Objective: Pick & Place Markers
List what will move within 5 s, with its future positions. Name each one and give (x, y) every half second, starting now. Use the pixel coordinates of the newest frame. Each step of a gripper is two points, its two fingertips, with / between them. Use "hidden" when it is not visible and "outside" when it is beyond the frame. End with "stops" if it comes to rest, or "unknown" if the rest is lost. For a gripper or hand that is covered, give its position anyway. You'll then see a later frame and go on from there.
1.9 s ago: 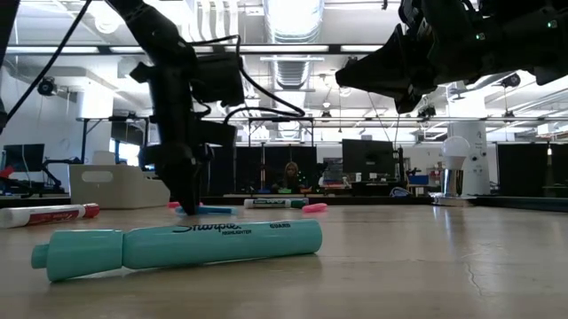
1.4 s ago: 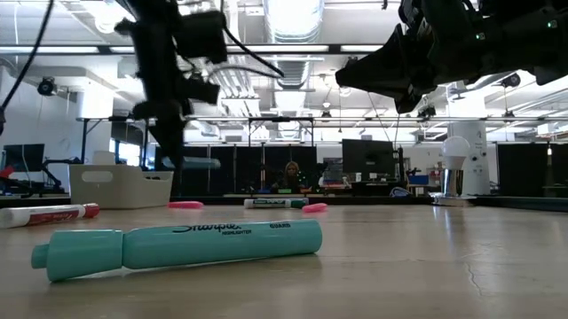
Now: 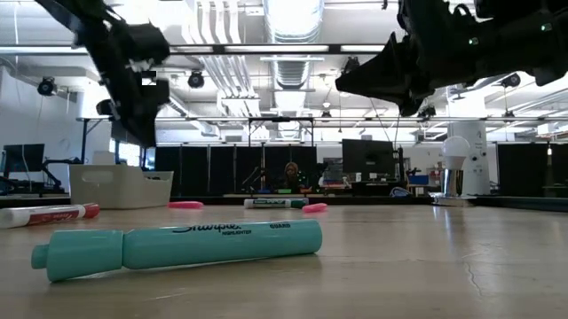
robot's left gripper: (144, 146)/(150, 147) (190, 98)/(190, 97) (180, 82)/(179, 82) (179, 84)/(179, 84) (179, 86)/(179, 86) (179, 86)/(179, 86) (179, 90)/(179, 90) (179, 90)/(179, 90) (179, 90)/(179, 90) (179, 90)/(179, 90) (178, 99)/(178, 99)
robot's right gripper: (335, 85)/(335, 85) (315, 136)/(318, 138) (289, 149)/(295, 151) (290, 194)/(295, 193) (299, 204)/(302, 204) (300, 202)/(302, 202) (316, 150)/(318, 152) (469, 8)/(473, 15) outside outside outside

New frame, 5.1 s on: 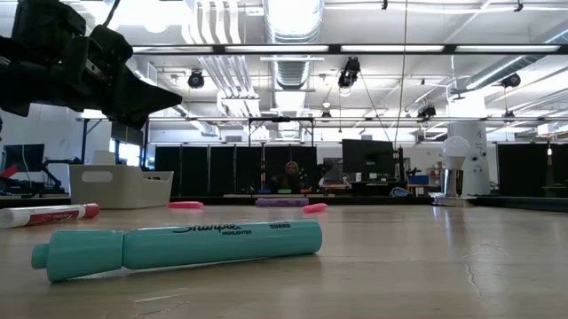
pink highlighter: (314, 208) (314, 208) (314, 208) (314, 208) (317, 208) (314, 195) (292, 160) (271, 126) (254, 39) (244, 4) (231, 23)
robot's left gripper: (178, 99)/(178, 98) (178, 100)/(178, 100) (178, 101)/(178, 101) (178, 104)/(178, 104) (178, 105)/(177, 105) (177, 106)/(177, 106) (179, 118)/(178, 115) (180, 69)/(174, 60) (199, 44)/(194, 33) (239, 19)/(235, 8) (256, 10)/(254, 6)
robot's right gripper: outside (366, 75)/(366, 76) (329, 149)/(337, 153) (315, 172)/(330, 175) (315, 201)/(329, 201) (318, 210)/(328, 209) (317, 206)/(321, 206) (263, 122)/(265, 124) (249, 20)/(251, 25) outside outside

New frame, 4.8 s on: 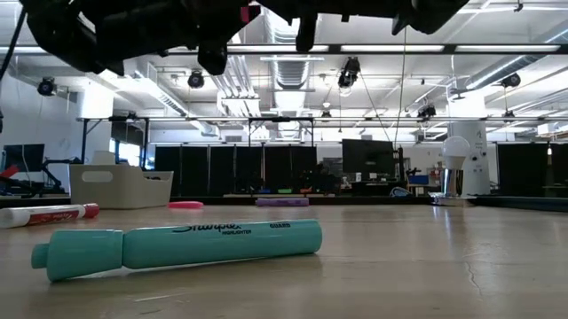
pink highlighter: (245, 4) (209, 53) (173, 102) (149, 145) (148, 167) hidden hidden hidden hidden hidden hidden
robot's left gripper: (255, 10)/outside (242, 30)/(242, 28) (165, 96)/(166, 96) (139, 152)/(141, 153) (134, 172)/(136, 173) (131, 176)/(135, 178) (148, 150)/(150, 151) (175, 125)/(175, 125) (169, 76)/(169, 76) (147, 86)/(139, 77) (141, 160)/(127, 155)
robot's right gripper: outside outside (276, 23)/(281, 32) (281, 42)/(283, 46) (281, 43)/(283, 46) (282, 46)/(284, 49) (284, 42)/(285, 44) (318, 72)/(318, 74) (318, 76)/(319, 78) (319, 81)/(320, 83) (319, 81)/(320, 83)

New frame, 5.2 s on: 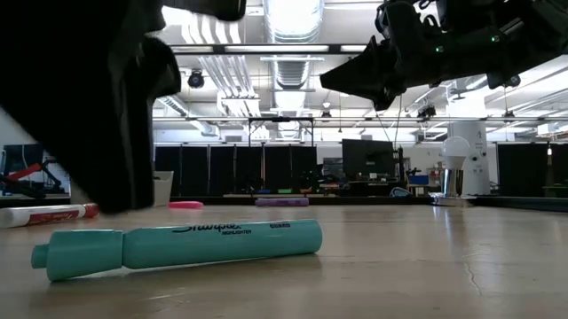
teal Sharpie highlighter: (177, 247) (186, 244) (177, 244) (144, 115) (37, 46) (3, 68) hidden hidden hidden hidden hidden
robot's left gripper: (138, 190)/(122, 192) (113, 240)/(87, 253) (87, 251)/(71, 257) (98, 113)/(88, 111) outside outside outside outside outside outside outside

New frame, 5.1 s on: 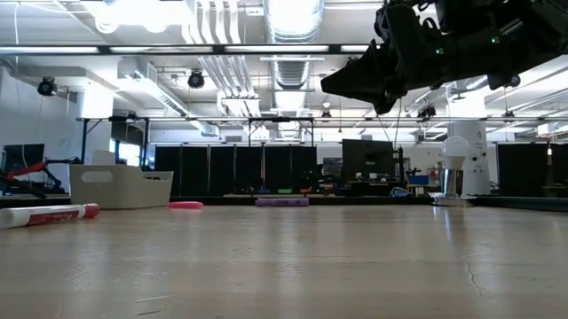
pink highlighter: (186, 205) (186, 205) (186, 205) (183, 205) (180, 206) (176, 206) (173, 206) (173, 206) (178, 195) (185, 182) (163, 145)
robot's left gripper: outside (178, 113)/(179, 114) (189, 179)/(193, 179) (194, 200)/(204, 199) (178, 203)/(188, 203) (162, 192)/(172, 193) (162, 198)/(171, 200) (161, 200)/(170, 202) (164, 203)/(169, 204) (174, 189)/(176, 190) (149, 141)/(152, 141)

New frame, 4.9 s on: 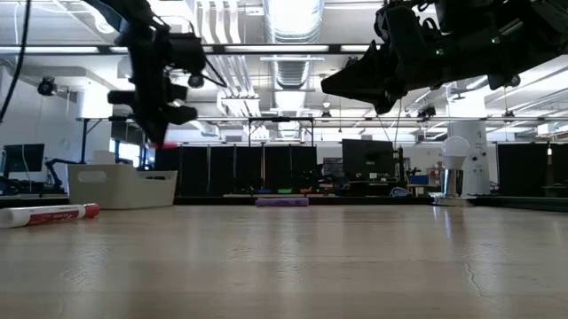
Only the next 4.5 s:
purple highlighter: (282, 202) (282, 202) (282, 202) (282, 202) (282, 202) (282, 202) (282, 202) (281, 202) (271, 185) (257, 157)
robot's left gripper: (159, 145)/(161, 146) (125, 178)/(128, 179) (133, 154)/(138, 157) (213, 137)/(215, 137) (252, 178)/(253, 178) (267, 186)/(271, 187) (258, 195)/(261, 196) (256, 201)/(258, 202) (258, 202)/(259, 203) (247, 161)/(249, 161)
robot's right gripper: (320, 86)/(321, 89) (320, 86)/(321, 89) (320, 86)/(321, 89) (321, 88)/(321, 90) (321, 90)/(321, 92) (321, 91)/(321, 93) (321, 91)/(321, 93) (321, 91)/(321, 93) (321, 91)/(321, 93) (323, 100)/(323, 101)

